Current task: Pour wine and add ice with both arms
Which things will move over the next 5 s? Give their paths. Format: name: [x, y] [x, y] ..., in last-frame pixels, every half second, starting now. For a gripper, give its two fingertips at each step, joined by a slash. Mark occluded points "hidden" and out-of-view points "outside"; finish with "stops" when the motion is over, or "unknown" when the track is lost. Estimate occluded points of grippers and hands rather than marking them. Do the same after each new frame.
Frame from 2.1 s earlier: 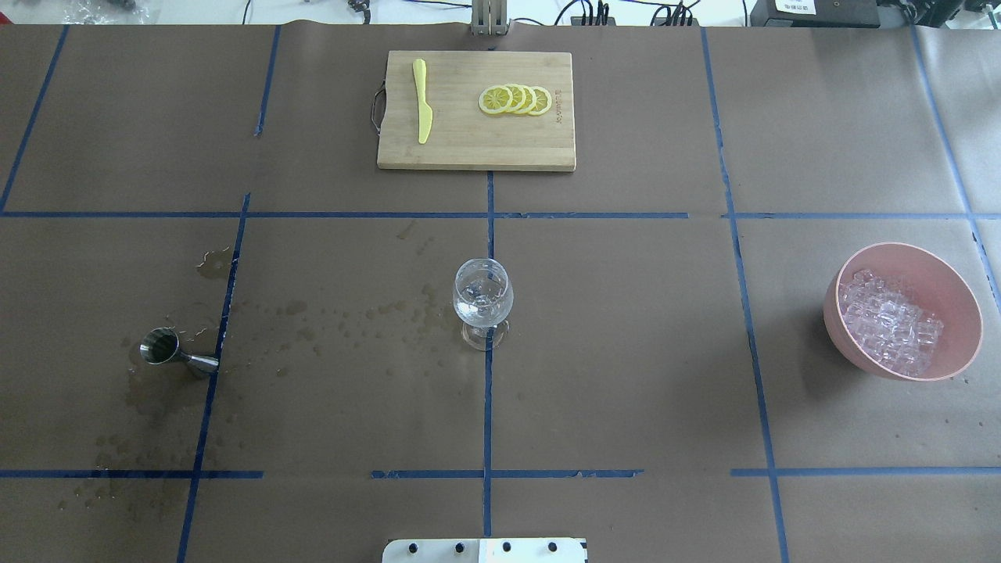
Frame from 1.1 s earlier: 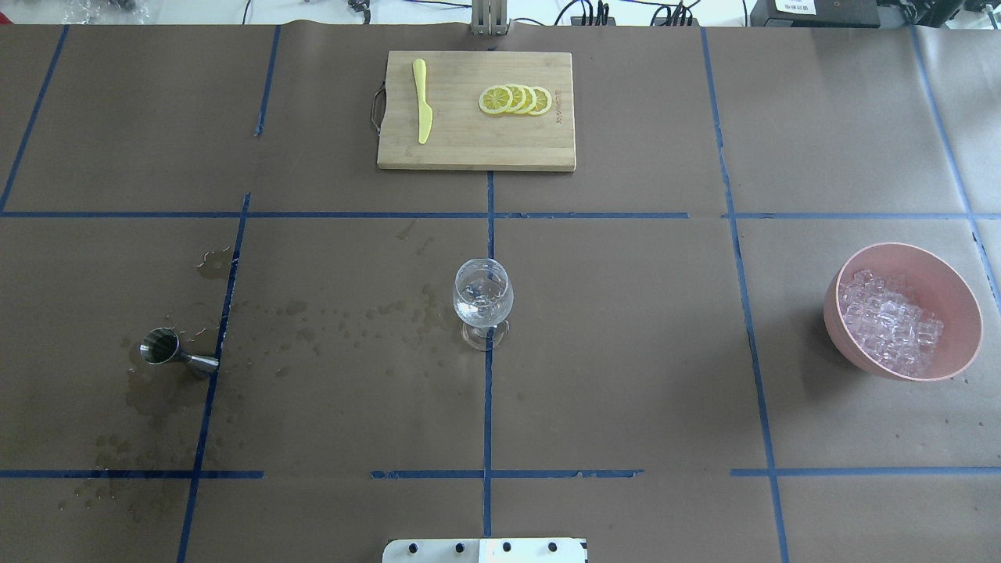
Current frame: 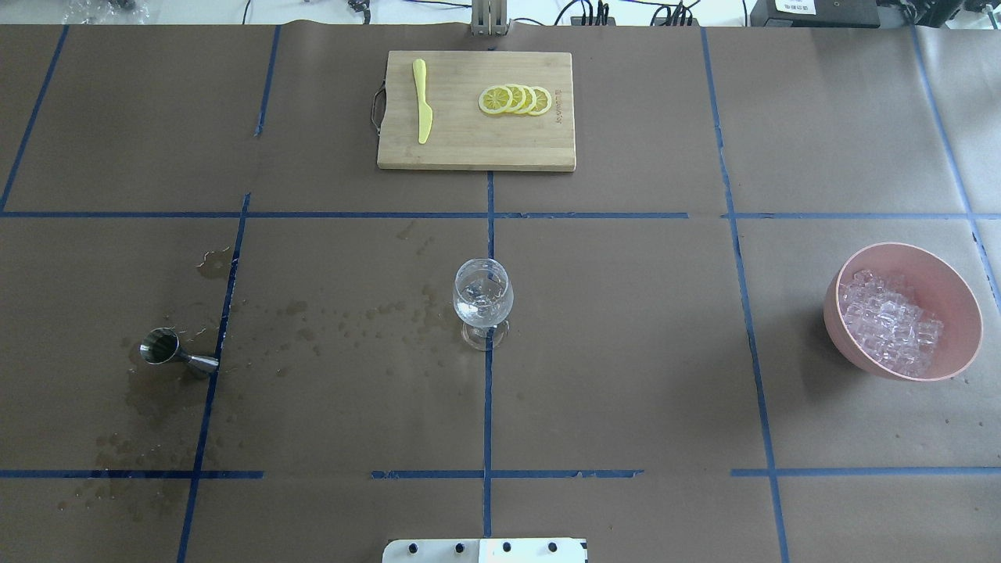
robot's left gripper: outside outside/[30, 155] [71, 178]/[131, 207] [102, 240]/[165, 265] [124, 304]/[186, 325] [134, 332]/[195, 351] [153, 345]/[211, 363] [170, 347]/[217, 360] [174, 346]/[210, 356] stops

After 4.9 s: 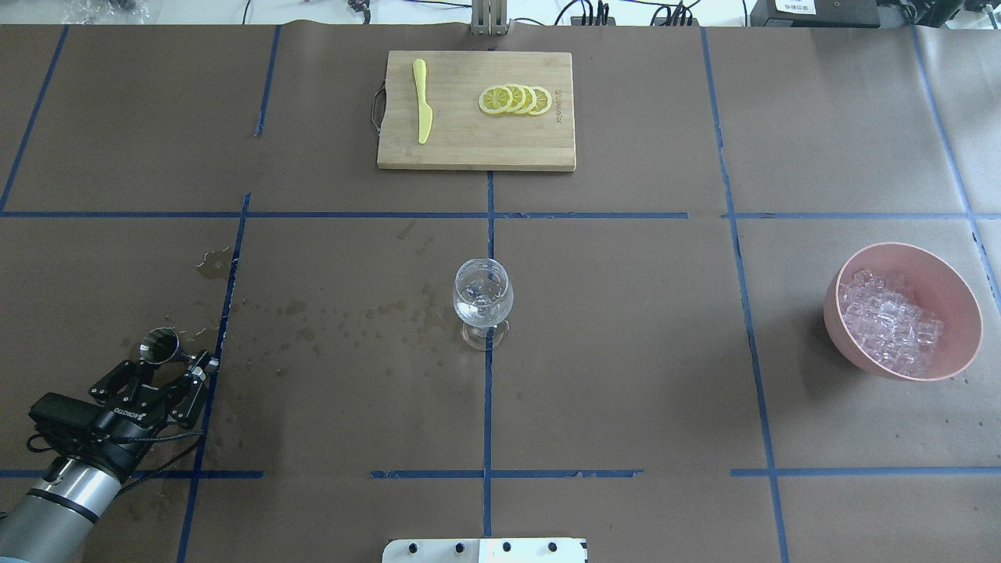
steel jigger: [175, 352] [173, 348] [159, 326] [139, 293] [210, 278] [281, 263] [354, 254] [408, 259] [430, 261] [433, 258] [419, 252]
robot's left gripper: [169, 346]/[205, 355] [181, 346]/[196, 350] [174, 337]/[186, 341] [153, 288]/[168, 294] [221, 243]/[238, 250] [283, 233]/[299, 241] [353, 252]/[368, 261] [407, 259]/[421, 268] [418, 255]/[431, 265] [424, 247]/[433, 258] [416, 239]/[422, 250]

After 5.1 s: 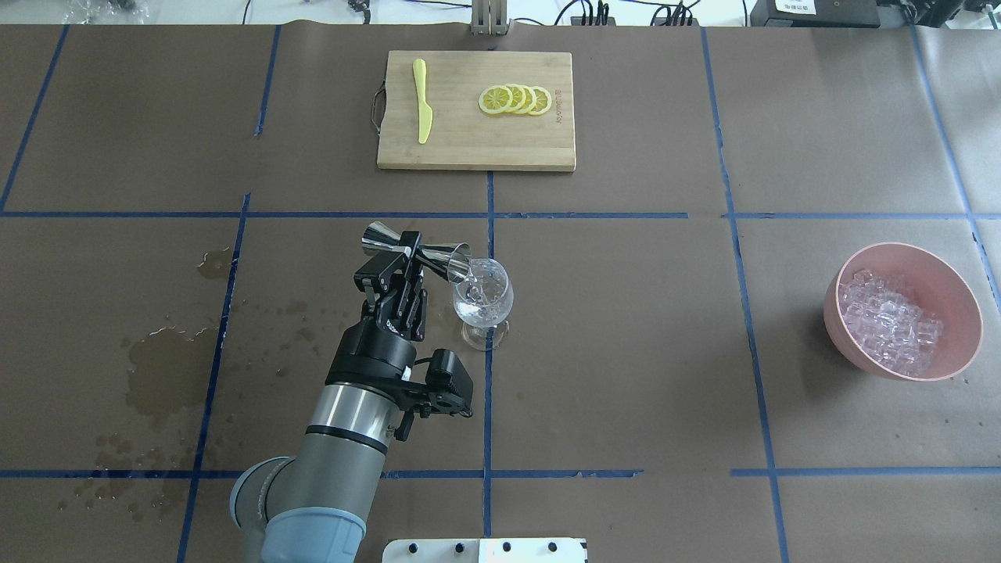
steel jigger: [418, 252] [408, 248] [403, 238] [399, 229] [382, 223] [301, 240] [244, 252] [121, 305] [114, 316] [132, 320] [146, 321]
robot's left gripper: [415, 238]/[420, 249] [406, 232]/[409, 242] [412, 229]/[413, 239] [409, 220]/[412, 230] [384, 204]/[391, 215] [299, 222]/[309, 232] [199, 245]/[213, 255] [133, 294]/[147, 305] [134, 317]/[145, 326] [153, 320]/[164, 327] [158, 317]/[169, 324]

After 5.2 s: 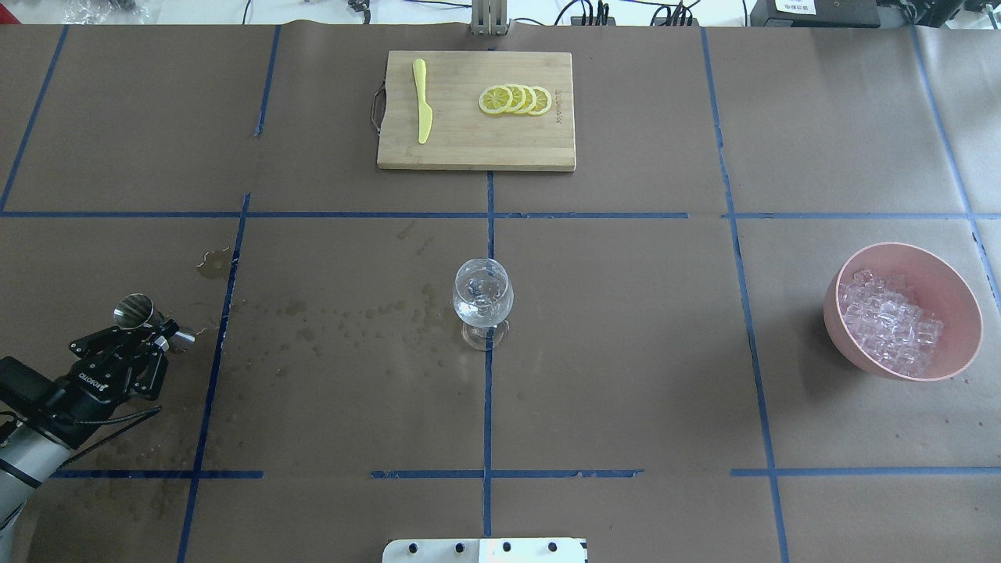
steel jigger: [150, 321] [155, 321] [162, 322] [170, 324] stops
robot's left gripper: [162, 318]/[173, 325] [169, 319]/[180, 325] [173, 319]/[184, 326] [181, 320]/[193, 326] [185, 320]/[196, 326] [189, 322]/[200, 328] [187, 323]/[199, 330] [186, 323]/[199, 330] [168, 317]/[205, 337] [140, 302]/[195, 326] [133, 286]/[190, 309]

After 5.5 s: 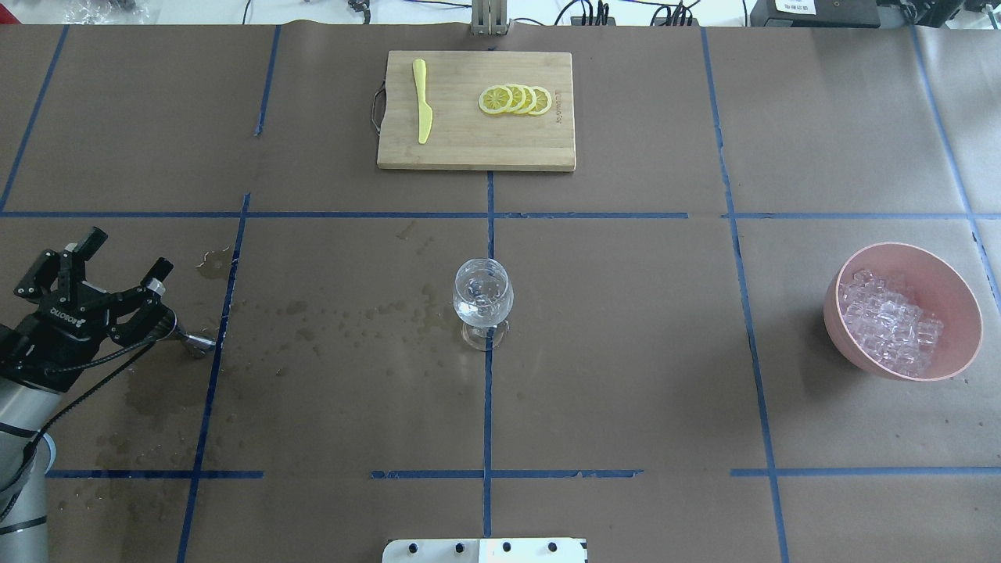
robot's left gripper: [104, 231]/[167, 261] [62, 123]/[130, 164] outside/[55, 84] outside outside outside outside outside outside stops
robot's right gripper: outside outside outside outside outside outside outside [971, 261]/outside [901, 301]/[952, 286] [872, 317]/[914, 299] [860, 326]/[888, 302]

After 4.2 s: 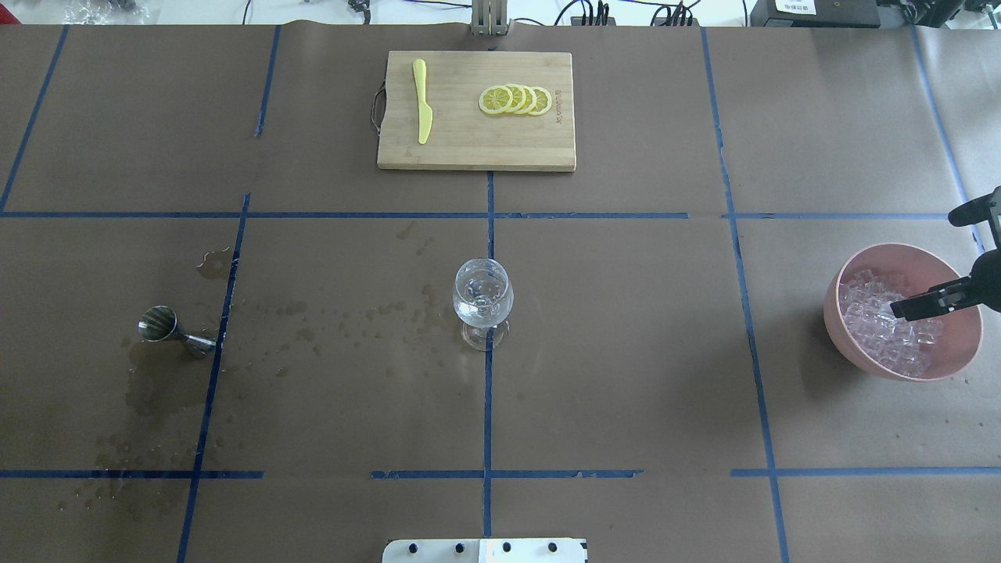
clear ice cube: [891, 310] [891, 310] [891, 310] [891, 310] [891, 310] [891, 310] [891, 310] [892, 308] [886, 292] [773, 244] [709, 216]
robot's right gripper: [885, 314]/[930, 297] [862, 320]/[896, 300] [868, 328]/[890, 300] [880, 326]/[896, 298] [881, 326]/[897, 299] [878, 325]/[893, 299] [876, 328]/[890, 304] [877, 323]/[884, 311] [875, 305]/[884, 293] [800, 243]/[814, 234] [638, 243]/[656, 238]

